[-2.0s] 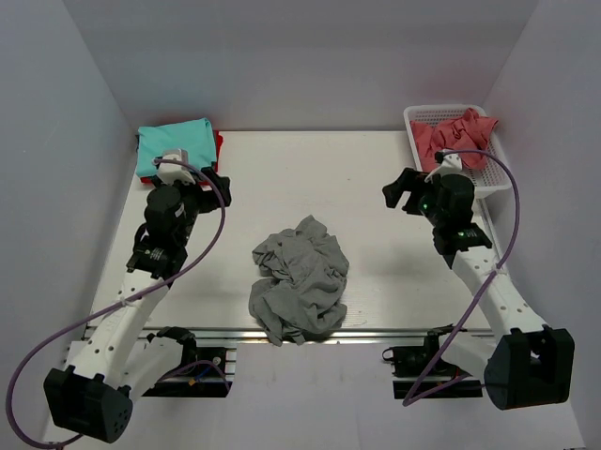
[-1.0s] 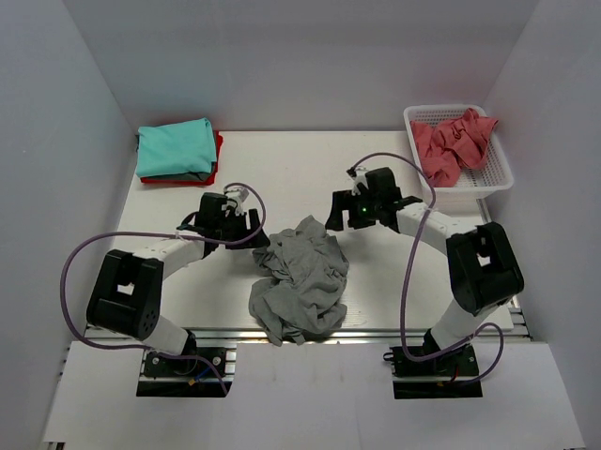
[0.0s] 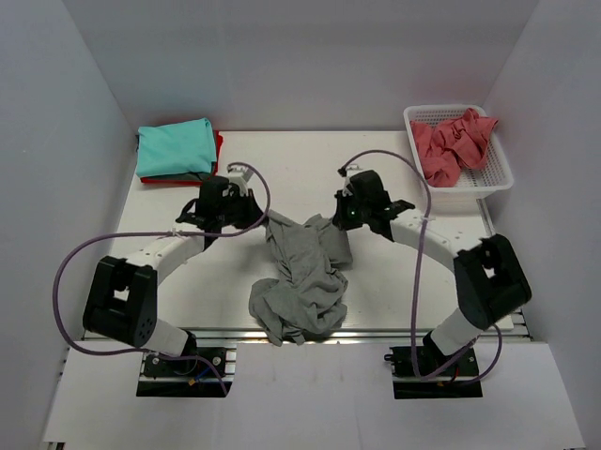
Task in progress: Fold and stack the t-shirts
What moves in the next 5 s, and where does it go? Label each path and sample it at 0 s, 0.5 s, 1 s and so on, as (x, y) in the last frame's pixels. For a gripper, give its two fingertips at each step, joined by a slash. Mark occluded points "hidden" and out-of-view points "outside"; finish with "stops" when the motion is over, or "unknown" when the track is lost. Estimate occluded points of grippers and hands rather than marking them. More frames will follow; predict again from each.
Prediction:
gray t-shirt: (302, 279) (300, 199) (314, 132) (321, 126) (313, 177) (307, 210) (307, 210) (309, 212) (316, 221) (331, 239) (336, 242)
robot's left gripper: (267, 218)/(267, 218) (250, 98)/(250, 98) (197, 37)/(197, 37) (153, 27)/(153, 27) (250, 26)/(250, 26) (258, 143)/(281, 144) (242, 157)/(269, 158) (231, 234)/(257, 230) (231, 230)/(257, 225) (238, 233)/(262, 228) (258, 222)/(258, 222)
robot's right gripper: (335, 220)/(335, 220) (372, 94)/(372, 94) (463, 10)/(463, 10) (542, 7)/(542, 7) (410, 42)/(410, 42) (372, 149)/(399, 146) (366, 158)/(395, 155) (345, 184)/(370, 181) (351, 227)/(375, 231) (360, 258)/(385, 260) (358, 179)/(386, 183)

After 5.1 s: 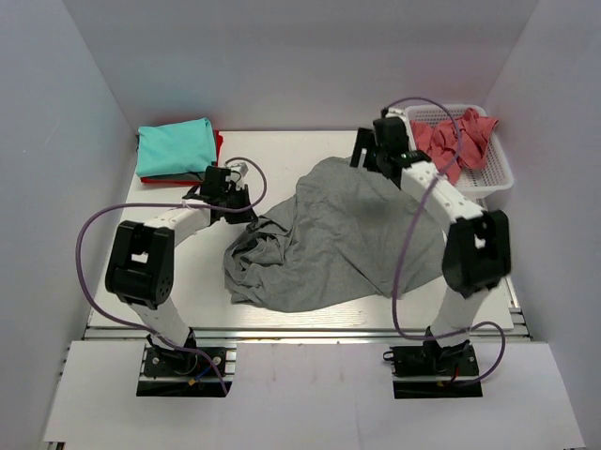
gray t-shirt: (336, 242) (336, 241) (335, 240) (336, 237) (338, 213) (330, 170) (334, 168) (317, 232) (308, 263) (306, 268) (306, 268)
robot's left gripper: (257, 219)/(257, 219) (253, 203)/(253, 203) (253, 206)/(253, 206) (249, 199)/(249, 199) (229, 155)/(229, 155) (173, 100)/(173, 100) (55, 79)/(55, 79) (60, 23)/(60, 23) (225, 128)/(236, 129) (208, 142)/(237, 142) (222, 217)/(248, 214)
robot's right gripper: (356, 160)/(383, 164) (355, 145)/(379, 147) (355, 155)/(369, 155) (366, 156)/(366, 156) (406, 96)/(406, 96) (472, 60)/(472, 60) (564, 59)/(564, 59) (524, 63)/(524, 63) (377, 148)/(382, 148) (365, 151)/(393, 151) (371, 219)/(398, 223)

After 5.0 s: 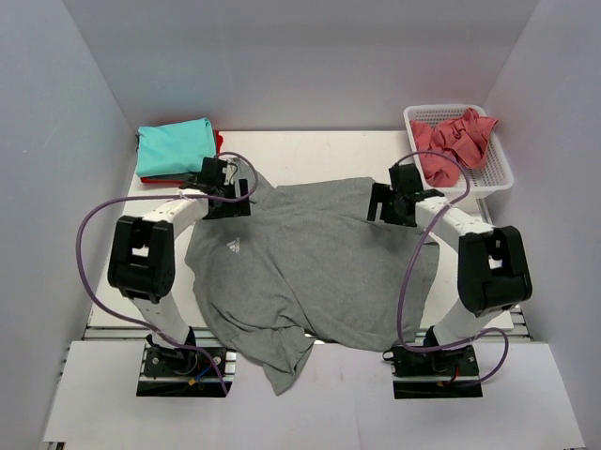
gray t-shirt: (306, 268) (308, 255) (312, 221) (313, 215) (313, 214) (313, 214) (313, 214) (313, 213) (312, 207) (313, 177) (326, 162)
robot's left gripper: (221, 216)/(248, 213) (234, 192)/(259, 189) (245, 158)/(268, 159) (244, 169)/(270, 170) (257, 276)/(284, 280) (261, 310)/(282, 313) (273, 316)/(273, 316) (267, 305)/(267, 305) (257, 244)/(257, 244) (199, 145)/(199, 145) (84, 56)/(84, 56)
robot's right gripper: (371, 218)/(398, 222) (370, 193)/(394, 198) (367, 163)/(390, 164) (357, 156)/(384, 156) (375, 226)/(401, 235) (380, 228)/(406, 238) (388, 248)/(414, 261) (393, 276)/(412, 287) (398, 255)/(398, 255) (454, 148)/(454, 148) (578, 36)/(578, 36)

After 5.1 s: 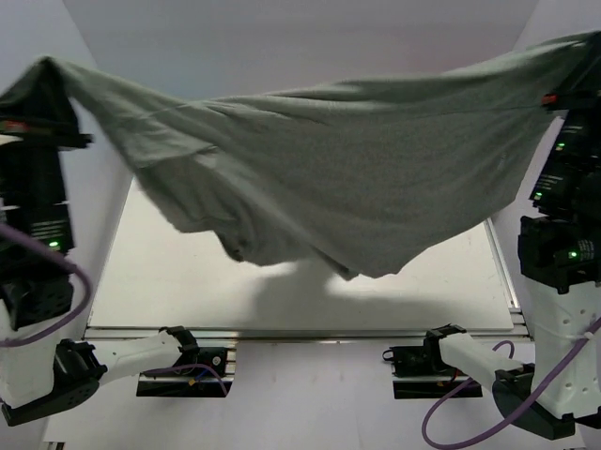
gray t-shirt: (329, 159) (313, 179) (311, 192) (307, 206) (325, 229) (321, 246) (297, 222) (300, 216) (307, 222) (314, 259) (310, 275)
robot's left gripper: (48, 51)/(48, 51) outside outside outside (123, 26)/(123, 26) (188, 97)/(188, 97) (188, 135)/(188, 135) (157, 122)/(157, 122) (79, 150)/(79, 150) outside (72, 114)/(72, 114)
robot's right gripper: outside outside outside outside (560, 53)/(560, 53) (429, 131)/(429, 131) (421, 143)/(421, 143) (459, 135)/(459, 135) (550, 150)/(550, 150) outside (566, 126)/(566, 126)

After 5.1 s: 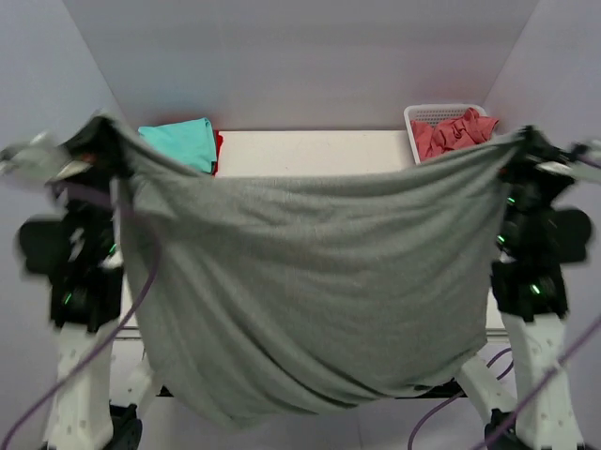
gray t-shirt: (310, 277) (303, 277) (300, 262) (299, 243) (299, 234) (299, 234) (299, 234) (299, 234) (300, 237) stops
robot's left gripper: (105, 107)/(105, 107) (195, 158)/(195, 158) (204, 150)/(204, 150) (204, 120)/(204, 120) (194, 115)/(219, 107) (221, 104)/(249, 99) (319, 200)/(341, 207) (316, 211)/(338, 218) stops
robot's right gripper: (532, 125)/(532, 125) (429, 180)/(429, 180) (416, 156)/(416, 156) (412, 149)/(412, 149) (400, 127)/(420, 129) (398, 142)/(427, 149) (391, 253)/(410, 261) (400, 266)/(400, 266) (426, 296)/(426, 296) (421, 280)/(438, 290) (400, 260)/(411, 266)

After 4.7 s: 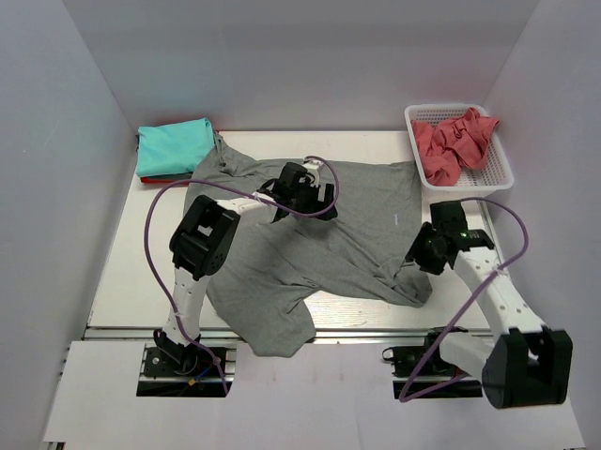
robot's left gripper: (314, 209)/(336, 215) (315, 210)/(336, 216) (315, 210)/(336, 216) (315, 210)/(336, 216) (315, 211)/(336, 218) (314, 214)/(334, 221) (313, 215)/(333, 222) (311, 217)/(332, 224) (292, 211)/(316, 217) (261, 190)/(286, 191) (247, 200)/(273, 200)
robot's right gripper: (408, 260)/(421, 267) (397, 259)/(400, 260) (415, 246)/(415, 246) (418, 238)/(430, 242) (407, 271)/(420, 277) (409, 281)/(409, 281) (434, 299)/(443, 304) (417, 253)/(443, 265) (401, 235)/(412, 239) (401, 214)/(407, 216) (393, 209)/(413, 215)

